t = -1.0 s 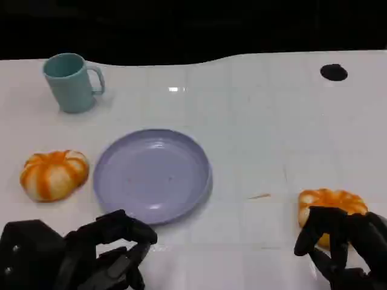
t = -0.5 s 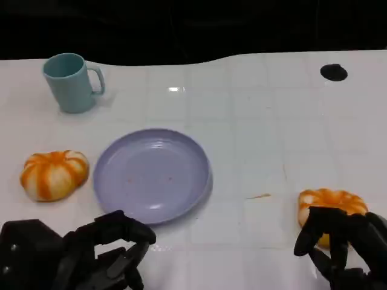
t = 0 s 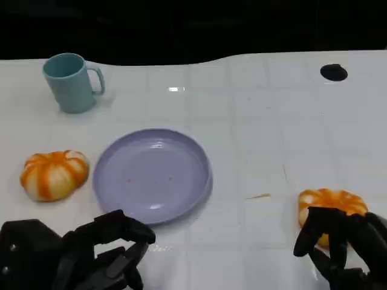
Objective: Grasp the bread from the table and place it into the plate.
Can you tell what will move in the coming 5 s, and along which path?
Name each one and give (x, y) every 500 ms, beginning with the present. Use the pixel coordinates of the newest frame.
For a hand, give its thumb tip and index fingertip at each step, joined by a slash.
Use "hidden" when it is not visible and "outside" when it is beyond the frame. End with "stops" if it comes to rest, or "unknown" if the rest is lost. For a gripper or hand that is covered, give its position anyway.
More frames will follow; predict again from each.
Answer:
orange striped bread roll: (333, 218) (333, 218) (333, 218) (333, 218) (333, 218) (333, 218) (331, 216) (330, 210) (334, 199) (331, 188) (302, 177)
right robot hand: (310, 250)/(298, 253) (313, 247)/(299, 250) (316, 244)/(296, 228) (326, 250)/(297, 212) (335, 257)/(299, 196) (341, 257)/(304, 194) (343, 247)/(306, 196) (342, 235)/(307, 192) (338, 222)/(312, 186) (330, 212)/(312, 177) (301, 204)/(286, 167)

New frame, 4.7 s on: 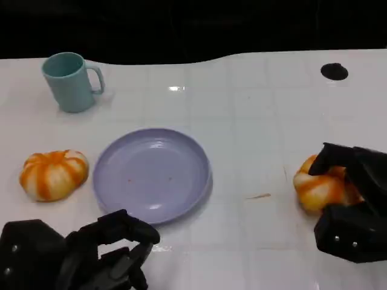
orange striped bread roll: (328, 184) (285, 173) (241, 163) (201, 163) (181, 174) (161, 185) (145, 193) stops
left robot hand: (150, 243)/(158, 241) (152, 244)/(159, 242) (153, 245)/(161, 242) (156, 246)/(164, 244) (157, 247)/(165, 244) (158, 248)/(166, 245) (159, 248)/(166, 245) (159, 248)/(166, 245) (157, 246)/(164, 244) (154, 245)/(161, 243) (151, 243)/(159, 241)
right robot hand: (327, 209)/(310, 173) (284, 200)/(269, 163) (241, 192)/(227, 154) (202, 188)/(186, 152) (186, 190)/(169, 151) (170, 191)/(152, 150) (162, 194)/(142, 150) (196, 208)/(173, 161) (242, 218)/(220, 187) (281, 220)/(266, 217) (307, 233)/(293, 234)

